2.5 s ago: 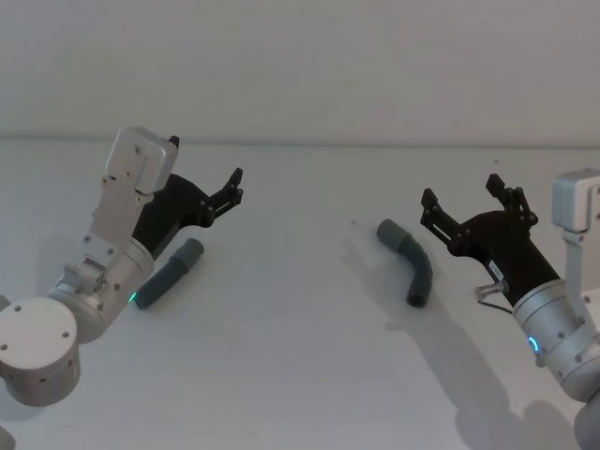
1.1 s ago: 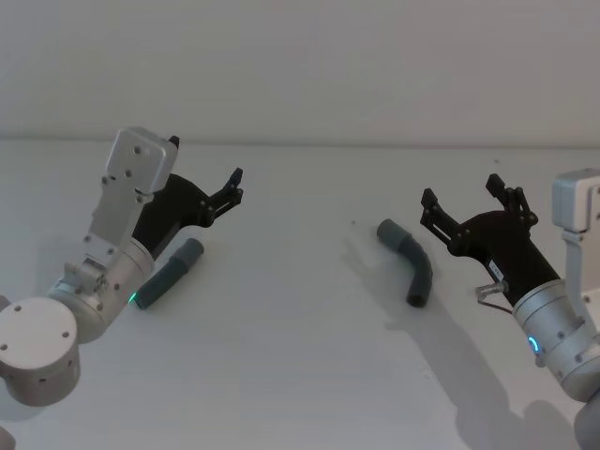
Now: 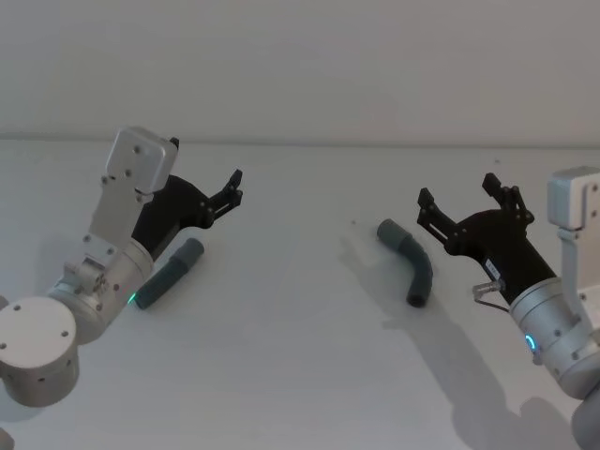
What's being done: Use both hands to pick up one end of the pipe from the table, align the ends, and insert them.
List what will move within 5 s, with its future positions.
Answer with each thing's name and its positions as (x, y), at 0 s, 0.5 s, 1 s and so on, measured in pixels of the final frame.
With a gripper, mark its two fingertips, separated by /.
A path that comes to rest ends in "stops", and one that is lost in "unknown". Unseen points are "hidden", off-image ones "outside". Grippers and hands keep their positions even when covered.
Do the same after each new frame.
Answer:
left gripper: (174, 140)/(239, 172) (171, 156)/(233, 187) (167, 171)/(226, 203) (163, 187)/(219, 219) (159, 216)/(215, 244) (148, 232)/(203, 259) (143, 238)/(196, 265) (144, 240)/(196, 267) (147, 241)/(199, 268) stops
right gripper: (424, 189)/(489, 175) (411, 204)/(474, 183) (399, 219)/(459, 190) (387, 234)/(444, 198) (386, 235)/(441, 203) (380, 232)/(436, 206) (375, 232)/(430, 210) (373, 235)/(427, 214) (373, 239)/(426, 217) (373, 243)/(425, 221) (374, 248)/(425, 226)

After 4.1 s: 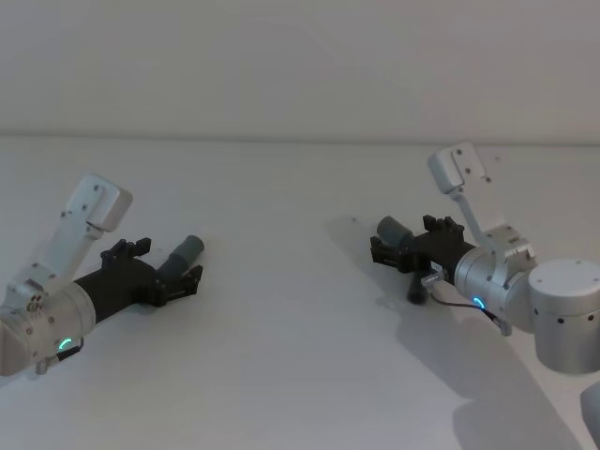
left gripper: (148, 241)/(200, 268) (149, 241)/(200, 269) (149, 242)/(201, 269) (150, 242)/(202, 270) (150, 242)/(202, 269) (150, 242)/(202, 269) (151, 242)/(202, 270) (151, 244)/(203, 270) (152, 249)/(203, 272) (156, 251)/(201, 271) (166, 256)/(190, 267)
right gripper: (373, 240)/(426, 217) (373, 245)/(425, 222) (374, 249)/(425, 228) (374, 254)/(425, 233) (371, 247)/(423, 226) (375, 248)/(426, 229) (386, 247)/(419, 232) (395, 245)/(415, 235) stops

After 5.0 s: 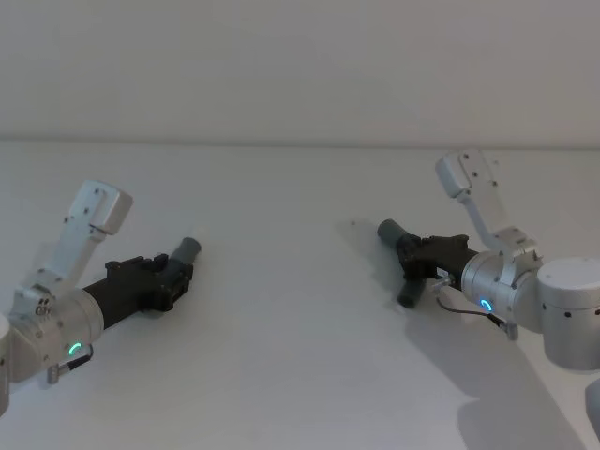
straight gray pipe with white connector: (172, 270) (172, 270) (172, 270) (173, 266) (176, 256) (188, 234) (203, 211) (221, 190) (247, 165) (271, 148) (283, 144)
curved gray pipe: (407, 261) (407, 261) (407, 261) (408, 256) (409, 244) (427, 219) (443, 199) (458, 185) (453, 191) (445, 196) (435, 193)
left gripper: (166, 256)/(190, 267) (166, 256)/(190, 268) (167, 257)/(189, 268) (168, 253)/(189, 264) (170, 243)/(191, 255) (184, 219)/(202, 236) (205, 195)/(217, 217) (227, 174)/(232, 199) (257, 151)/(255, 178) (283, 135)/(276, 161) (297, 130)/(288, 157)
right gripper: (398, 244)/(415, 236) (398, 244)/(415, 236) (398, 244)/(415, 236) (399, 239)/(416, 231) (401, 227)/(417, 219) (417, 203)/(435, 194) (433, 188)/(450, 175) (444, 179)/(461, 163) (440, 191)/(455, 173) (432, 199)/(445, 180) (422, 196)/(434, 176)

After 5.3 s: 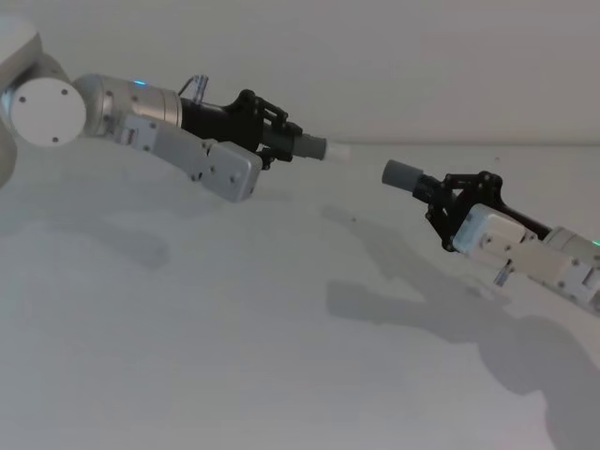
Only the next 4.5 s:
curved gray pipe: (428, 192) (412, 182) (400, 172) (396, 165) (392, 161) (391, 158) (392, 155) stops
right gripper: (414, 196)/(427, 175) (398, 187)/(408, 166) (386, 177)/(397, 155) (381, 170)/(392, 149) (378, 167)/(388, 145) (375, 163)/(386, 142) (376, 160)/(387, 139) stops

